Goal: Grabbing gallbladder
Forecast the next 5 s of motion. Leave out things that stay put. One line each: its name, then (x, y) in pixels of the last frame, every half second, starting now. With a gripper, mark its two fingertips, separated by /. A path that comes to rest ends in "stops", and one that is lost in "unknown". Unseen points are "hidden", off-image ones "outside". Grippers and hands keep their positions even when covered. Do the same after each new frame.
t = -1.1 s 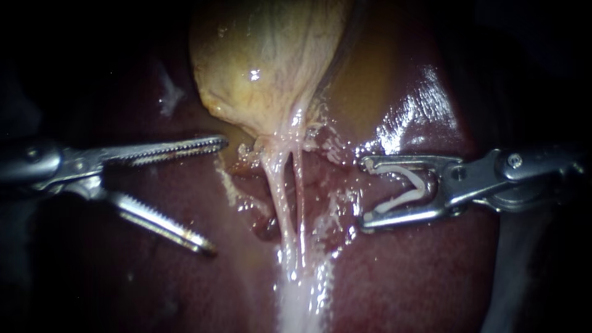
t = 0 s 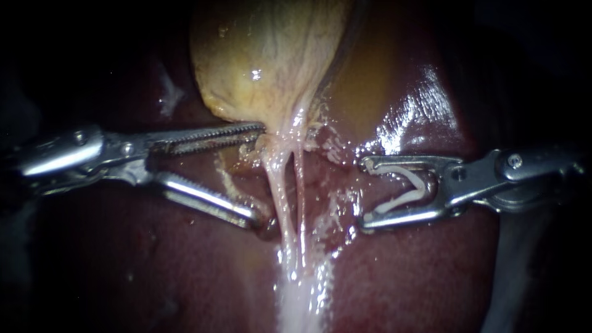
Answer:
left gripper: (265, 128)/(271, 227) (279, 151)/(280, 189) (275, 147)/(278, 170) (269, 139)/(274, 180) (270, 138)/(275, 169) (273, 138)/(277, 152) (270, 132)/(274, 141) (264, 143)/(267, 154) (247, 135)/(250, 146) (244, 130)/(247, 141) (241, 126)/(244, 137)

